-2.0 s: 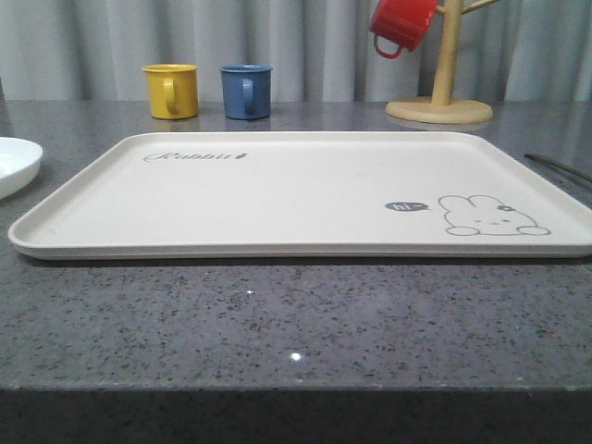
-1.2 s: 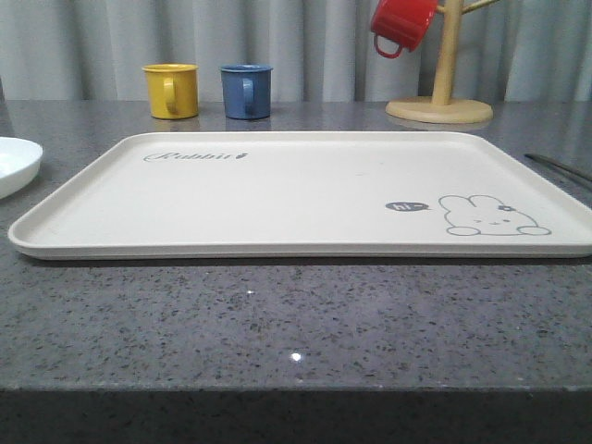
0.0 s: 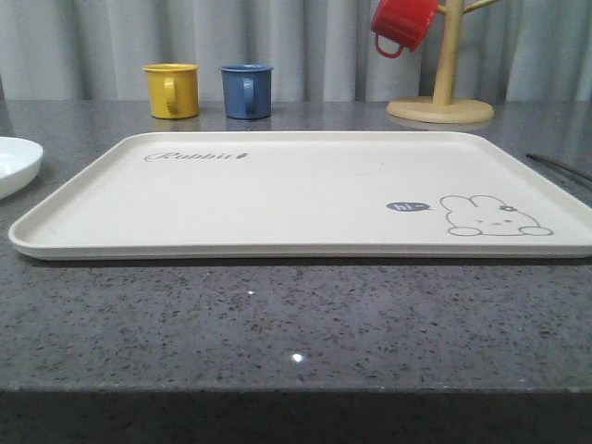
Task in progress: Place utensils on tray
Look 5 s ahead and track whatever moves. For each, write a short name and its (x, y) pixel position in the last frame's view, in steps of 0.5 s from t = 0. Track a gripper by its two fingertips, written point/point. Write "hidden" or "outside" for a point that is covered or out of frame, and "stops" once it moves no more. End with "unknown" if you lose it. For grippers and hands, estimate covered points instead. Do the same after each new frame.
white plate: (17, 166) (17, 166) (17, 166) (17, 166) (17, 166) (14, 158) (10, 144) (70, 33) (201, 151) (204, 179) (204, 179)
left gripper: outside outside outside outside (15, 214)/(2, 190) (9, 198)/(1, 176) (1, 170)/(1, 152) (122, 21)/(107, 5) (262, 152)/(236, 136) (281, 220)/(245, 196) (234, 67)/(195, 63)

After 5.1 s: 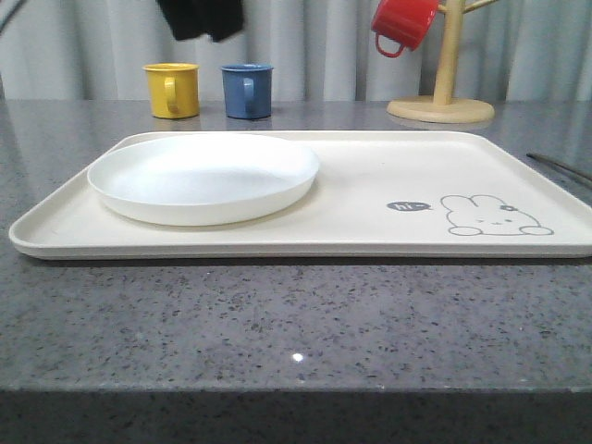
metal fork: (562, 167) (562, 167) (562, 167) (562, 167) (562, 167) (562, 167) (562, 167) (562, 167) (559, 114) (448, 114) (409, 137)
right gripper: outside outside outside outside outside outside outside (586, 190)/(590, 191) (583, 134)/(590, 136) (432, 119)/(447, 120) (440, 111)/(462, 112)

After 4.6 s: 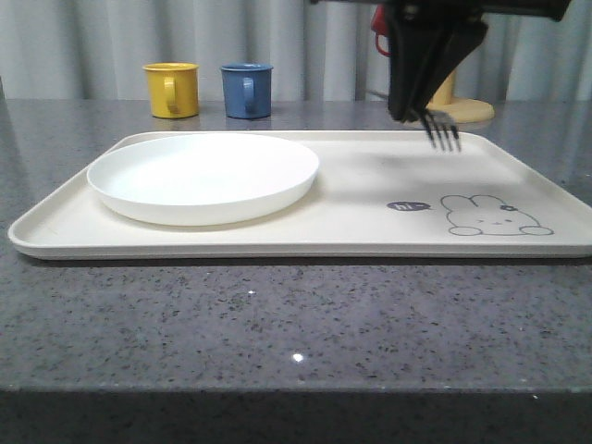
metal fork: (422, 117) (406, 142) (390, 166) (374, 191) stops
pair of metal chopsticks: hidden hidden hidden hidden hidden hidden hidden (538, 111) (457, 170) (443, 193) (443, 193)
right gripper: (397, 118)/(413, 119) (450, 109)/(473, 110) (503, 100)/(533, 101) (556, 92)/(590, 92) outside outside outside outside (453, 180)/(476, 181) (438, 204)/(462, 205) outside

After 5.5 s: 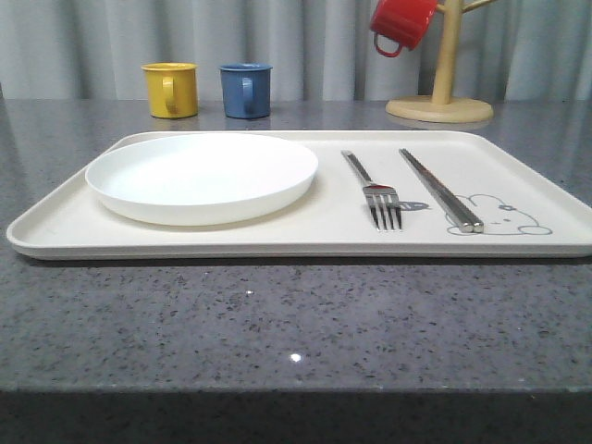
metal spoon: hidden hidden hidden (582, 38) (522, 145) (515, 189) (515, 197) stops
right gripper: outside outside outside outside (502, 142)/(519, 141) (494, 187)/(512, 186) (482, 194)/(522, 193) (537, 71)/(571, 69) outside outside outside

